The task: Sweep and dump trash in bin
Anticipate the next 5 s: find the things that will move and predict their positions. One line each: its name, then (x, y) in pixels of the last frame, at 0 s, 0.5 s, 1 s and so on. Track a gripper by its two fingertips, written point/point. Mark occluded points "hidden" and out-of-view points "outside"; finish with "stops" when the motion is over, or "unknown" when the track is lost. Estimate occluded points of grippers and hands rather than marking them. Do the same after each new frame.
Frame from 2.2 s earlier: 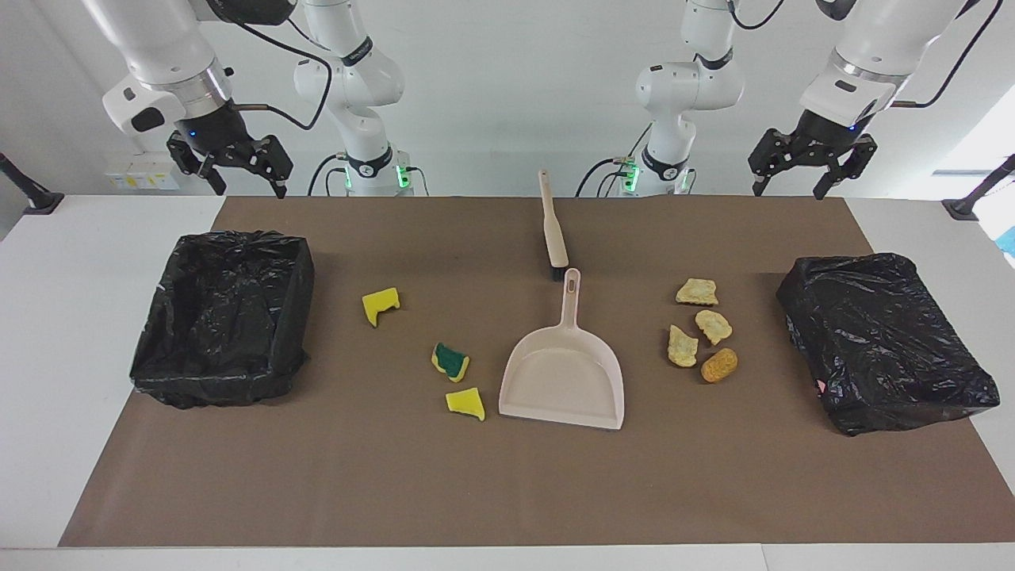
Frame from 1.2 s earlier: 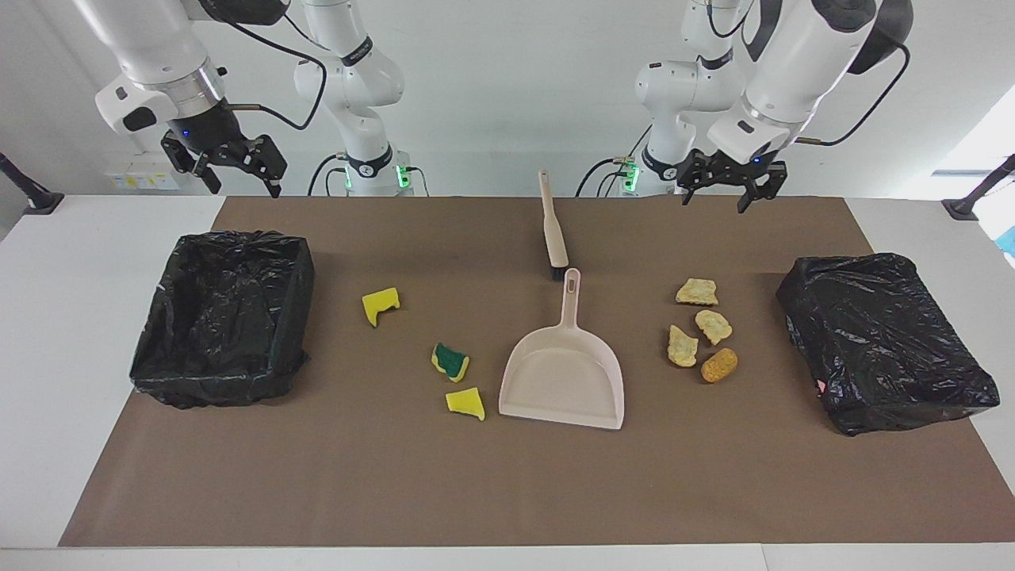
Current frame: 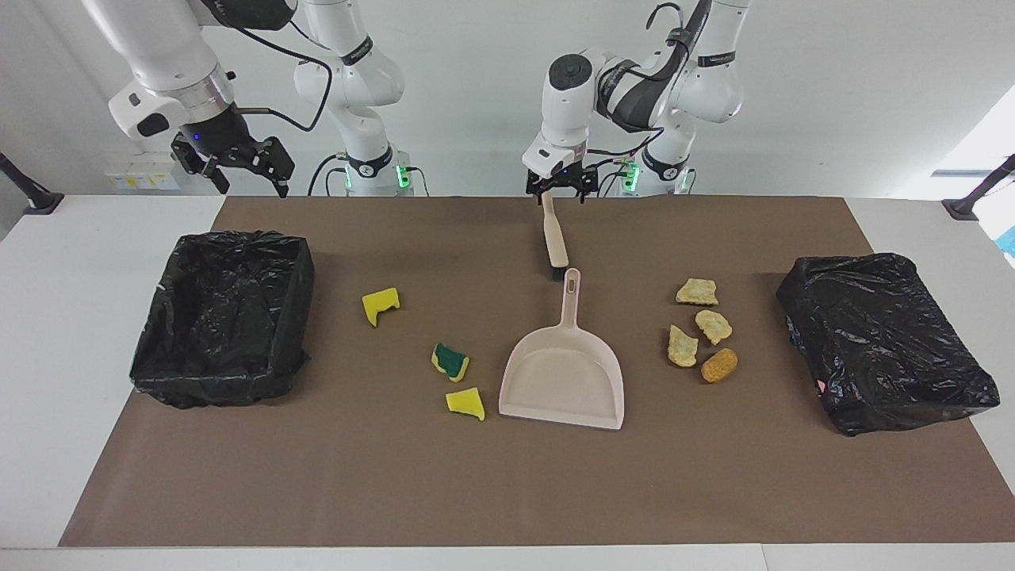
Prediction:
beige hand brush: (553, 232) (553, 232) (553, 232) (555, 232) (572, 232) (617, 236) (674, 247) (756, 311) (762, 361) (731, 349) (742, 318)
pale bread chunk: (714, 325) (714, 325) (714, 325) (714, 325) (714, 325) (714, 325) (714, 325) (714, 325) (714, 325) (713, 323) (703, 301)
golden brown bread roll: (718, 365) (718, 365) (718, 365) (718, 365) (718, 365) (718, 365) (718, 365) (718, 365) (718, 365) (716, 359) (703, 328)
robot's left gripper: (542, 202)/(581, 201) (529, 202)/(565, 201) (531, 207)/(566, 205) (543, 208)/(552, 208) (559, 206)/(569, 206) (617, 192)/(628, 193) (665, 209)/(677, 210) (752, 264)/(766, 267) (768, 327)/(782, 332) (748, 319)/(760, 324) (742, 277)/(754, 283)
robot's right gripper: (228, 190)/(283, 194) (230, 190)/(285, 194) (233, 190)/(288, 193) (233, 190)/(288, 193) (253, 201)/(309, 203) (345, 231)/(397, 235) (453, 259)/(501, 267) (536, 282)/(581, 289) (550, 297)/(587, 301) (554, 300)/(586, 302) (557, 301)/(578, 302)

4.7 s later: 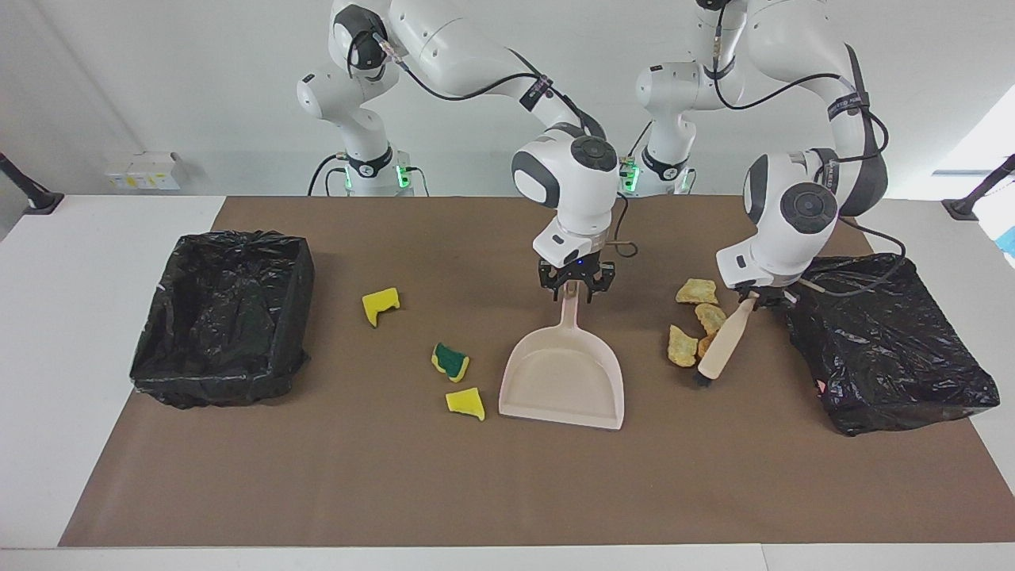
beige hand brush: (728, 335) (749, 311) (763, 288) (766, 273) (764, 268) (754, 270) (724, 275) (671, 280) (625, 279) (637, 290) (686, 335)
beige dustpan: (563, 370) (563, 370) (576, 363) (571, 345) (552, 320) (542, 310) (541, 307) (550, 303) (563, 300) stops
pale bread chunk: (696, 292) (685, 271) stops
pale bread chunk: (710, 319) (699, 293) (699, 293) (699, 293) (699, 293) (699, 293) (687, 293) (647, 291) (599, 285) (580, 281) (582, 282)
pale bread chunk: (682, 346) (677, 341) (677, 341) (677, 341) (677, 341) (677, 341) (675, 342) (667, 347) (657, 351) stops
golden brown bread roll: (710, 344) (699, 320) (699, 320) (699, 320) (699, 320) (699, 320) (688, 320) (650, 316) (596, 310) (558, 306) (559, 306)
robot's left gripper: (745, 304)/(757, 310) (752, 273)/(765, 278) (761, 254)/(774, 253) (748, 240)/(760, 239) (747, 236)/(758, 235) (741, 236)/(752, 234) (715, 246)/(726, 245) (658, 254)/(668, 254) (611, 248)/(621, 249) (634, 245)/(645, 248) (693, 307)/(705, 311)
robot's right gripper: (556, 299)/(587, 301) (556, 301)/(577, 302) (560, 300)/(575, 300) (533, 279)/(547, 275) (484, 285)/(491, 273) (472, 304)/(472, 291) (475, 312)/(473, 300) (484, 307)/(481, 296) (497, 307)/(496, 295) stops

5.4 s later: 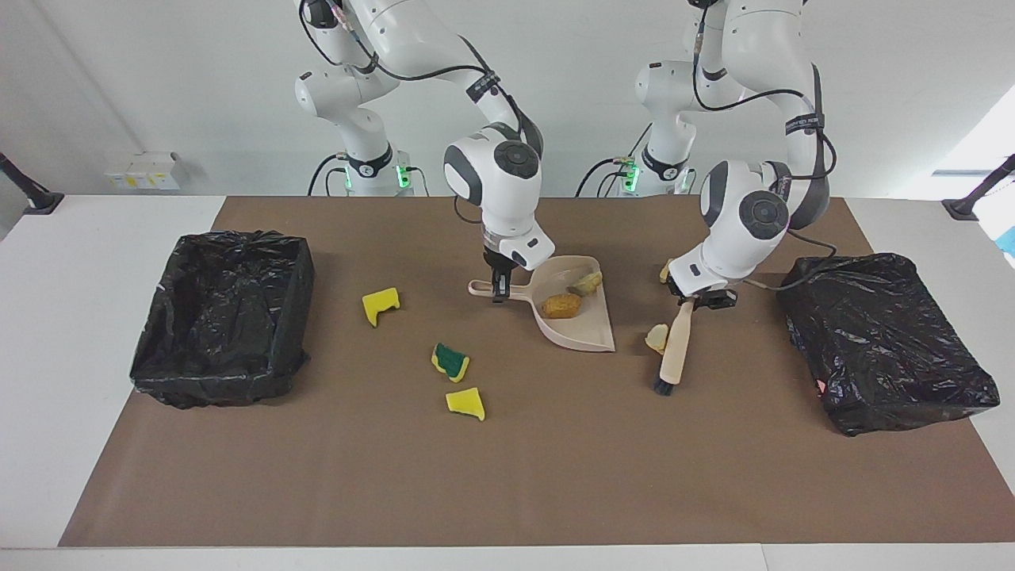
beige hand brush: (677, 339) (649, 305) (614, 286) (664, 267) (706, 251) (686, 252) (636, 261) (617, 265) (635, 267) (653, 265) (612, 259)
beige dustpan: (563, 301) (563, 301) (563, 301) (564, 300) (570, 295) (576, 288) (575, 286) (576, 289) (561, 290) (506, 286) (400, 289)
pale bread chunk: (679, 271) (679, 271) (679, 271) (679, 271) (679, 271) (661, 275) (619, 286) (593, 295) (579, 297) (528, 297) (423, 304)
pale bread chunk: (587, 284) (587, 284) (587, 284) (587, 283) (589, 276) (590, 268) (587, 266) (585, 268) (571, 270) (524, 267) (426, 271)
pale bread chunk: (660, 339) (623, 319) (592, 306) (597, 310) (603, 303) (607, 295) (590, 294) (569, 298) (552, 299) (497, 298) (388, 304)
golden brown bread roll: (561, 305) (561, 305) (561, 305) (562, 304) (568, 299) (572, 291) (565, 285) (559, 280) (541, 277) (487, 271) (384, 274)
robot's left gripper: (683, 305)/(694, 309) (658, 264)/(669, 268) (614, 252)/(625, 255) (651, 239)/(661, 238) (686, 218)/(695, 214) (667, 227)/(675, 222) (610, 232)/(620, 230) (600, 235)/(611, 235) (622, 237)/(633, 237) (648, 226)/(661, 227) (611, 218)/(623, 219)
robot's right gripper: (498, 302)/(497, 291) (499, 300)/(499, 288) (499, 300)/(499, 288) (498, 300)/(499, 288) (504, 302)/(503, 291) (514, 296)/(512, 285) (511, 291)/(509, 281) (514, 296)/(512, 285) (502, 296)/(500, 285) (437, 281)/(437, 269) (326, 287)/(329, 273)

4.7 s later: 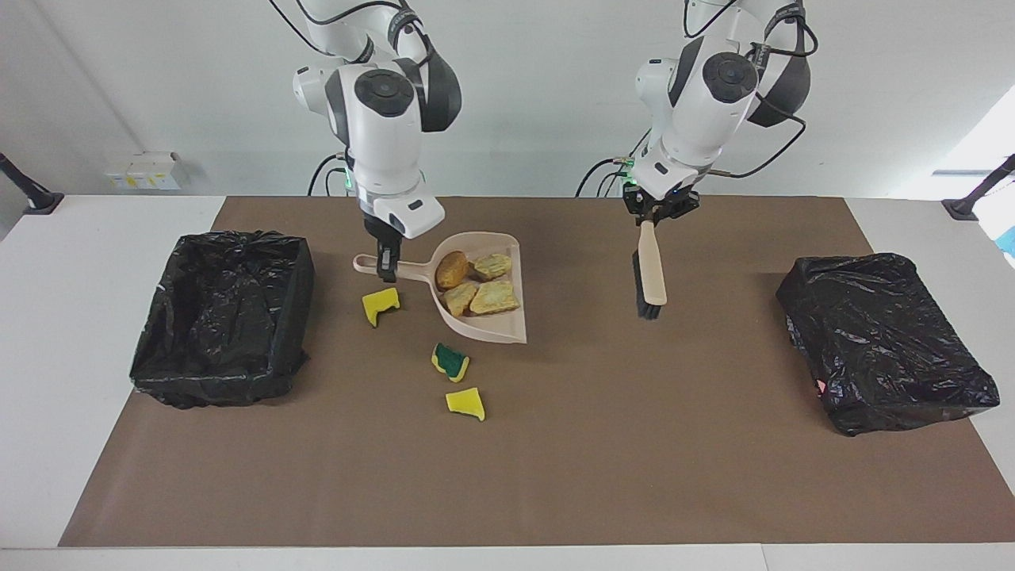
beige hand brush: (649, 262) (584, 257) (552, 259) stops
beige dustpan: (469, 284) (344, 293) (232, 287) (168, 286) (166, 273) (163, 257) (227, 267) (327, 292) (399, 315) (446, 336) (465, 346)
pale bread chunk: (493, 297) (368, 309) (249, 300) (200, 303) (247, 311) (268, 315) hidden (268, 316) stops
pale bread chunk: (492, 266) (375, 274) (264, 268) (213, 271) (258, 284) (278, 291) hidden (278, 292) stops
pale bread chunk: (460, 298) (332, 309) (210, 301) (159, 298) (214, 311) (237, 319) hidden (236, 320) stops
golden brown bread roll: (452, 270) (330, 278) (215, 270) (164, 265) (227, 272) (249, 279) hidden (246, 284) stops
robot's left gripper: (642, 223)/(654, 225) (579, 220)/(590, 220) (542, 232)/(553, 232) (544, 230)/(554, 230) (537, 230)/(564, 230) (552, 244)/(591, 242) (620, 272)/(661, 269) (710, 258)/(755, 260) (748, 216)/(800, 220) (760, 202)/(814, 207) (761, 201)/(815, 206)
robot's right gripper: (392, 281)/(394, 268) (262, 287)/(267, 274) (133, 275)/(141, 262) (64, 263)/(72, 249) (75, 245)/(82, 231) (60, 222)/(67, 208) (127, 225)/(137, 212) (255, 241)/(268, 231) (351, 247)/(367, 241) (436, 272)/(452, 270) (525, 305)/(539, 306)

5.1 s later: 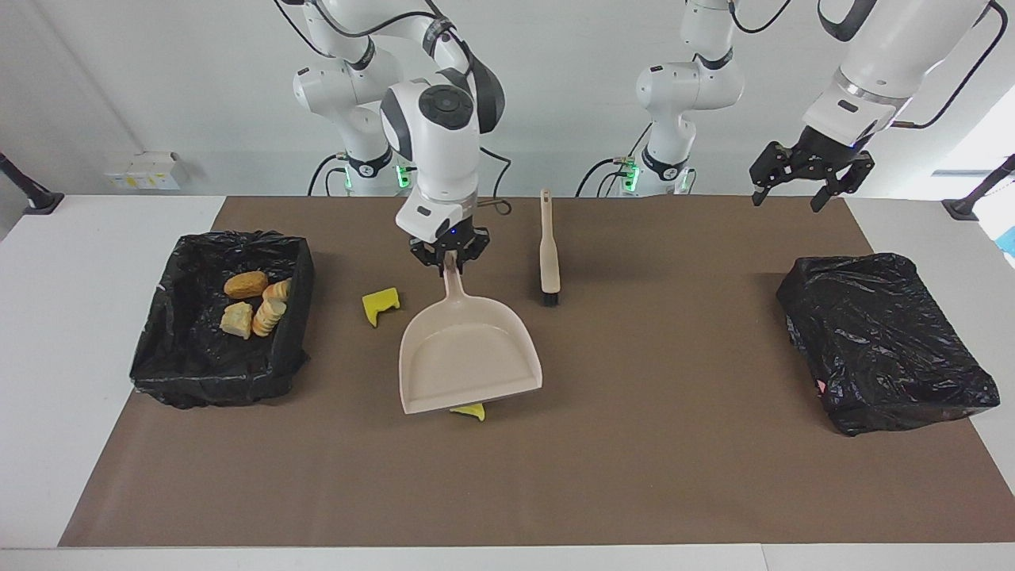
beige dustpan: (466, 347) (553, 403) stops
robot's left gripper: (761, 197)/(816, 201) (765, 184)/(820, 189) (765, 186)/(821, 191) (766, 187)/(822, 192) (769, 188)/(825, 193) (772, 189)/(828, 192) (772, 189)/(828, 192) (772, 189)/(828, 192) (773, 190)/(828, 192) (768, 189)/(824, 192) (635, 256)/(688, 262)
robot's right gripper: (533, 313)/(548, 313) (540, 331)/(565, 331) (504, 307)/(553, 305) (404, 286)/(458, 279) (306, 273)/(365, 259) (285, 246)/(342, 234) (261, 243)/(319, 236) (327, 228)/(380, 226) (424, 226)/(472, 225) (487, 223)/(530, 223) (524, 219)/(563, 217)

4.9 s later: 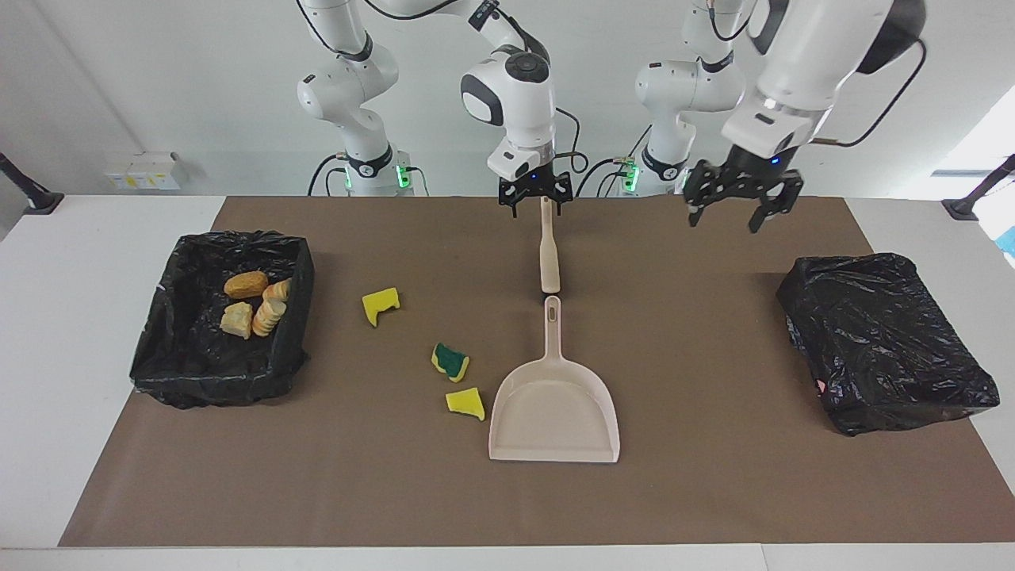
beige hand brush: (549, 255) (549, 255) (549, 255) (546, 252) (467, 246) (397, 262) (369, 281) (371, 289) (433, 320) (491, 319) (446, 344)
beige dustpan: (553, 403) (553, 403) (553, 403) (553, 403) (553, 403) (557, 403) (560, 403) (580, 383) (623, 324) (606, 325) (582, 325)
notched yellow sponge piece: (379, 303) (379, 303) (379, 303) (379, 303) (379, 303) (379, 303) (372, 303) (378, 307) (443, 332) (511, 339) (473, 363)
green and yellow sponge piece: (450, 362) (450, 362) (450, 362) (450, 362) (450, 362) (450, 362) (450, 362) (451, 362) (461, 368) (509, 388) (506, 390)
robot's left gripper: (661, 243)/(715, 248) (551, 308)/(598, 316) (538, 310)/(583, 314) (534, 324)/(577, 327) (534, 327)/(575, 330) (548, 330)/(562, 331) (577, 327)/(592, 331) (651, 295)/(663, 306) (689, 283)/(697, 295) (668, 286)/(675, 298) (643, 284)/(651, 295)
robot's right gripper: (522, 217)/(561, 215) (530, 226)/(563, 225) (540, 227)/(552, 227) (526, 217)/(536, 218) (471, 210)/(482, 213) (414, 226)/(424, 231) (384, 250)/(394, 255) (387, 262)/(397, 265) (430, 286)/(441, 287) (481, 283)/(492, 281) (429, 306)/(441, 303)

